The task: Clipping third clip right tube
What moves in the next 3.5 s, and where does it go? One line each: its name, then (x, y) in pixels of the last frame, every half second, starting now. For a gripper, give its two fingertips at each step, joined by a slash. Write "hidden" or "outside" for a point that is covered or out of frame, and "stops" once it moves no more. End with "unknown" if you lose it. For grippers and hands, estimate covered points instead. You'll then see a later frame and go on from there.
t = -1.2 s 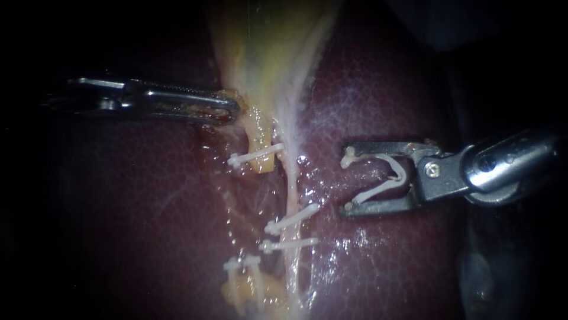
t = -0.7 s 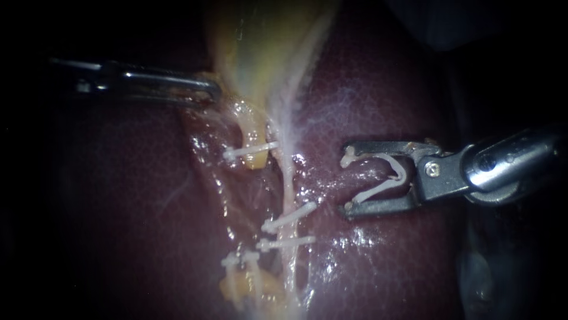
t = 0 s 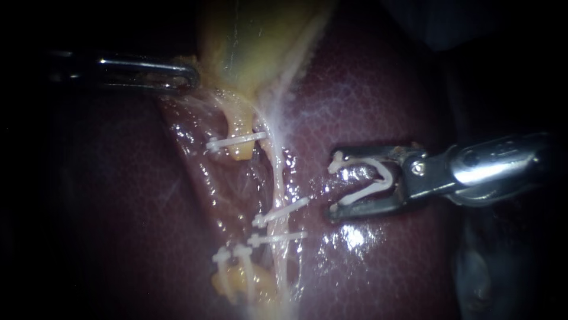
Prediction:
white surgical clip: (362, 180) (335, 185) (305, 182) (278, 184) (271, 174) (268, 167) (265, 162) (265, 162)
right gripper: (333, 155)/(330, 213) (310, 167)/(306, 216) (283, 169)/(277, 211) (254, 171)/(250, 208) (243, 161)/(239, 195) (238, 160)/(234, 183) (233, 162)/(231, 171) (233, 161)/(231, 170)

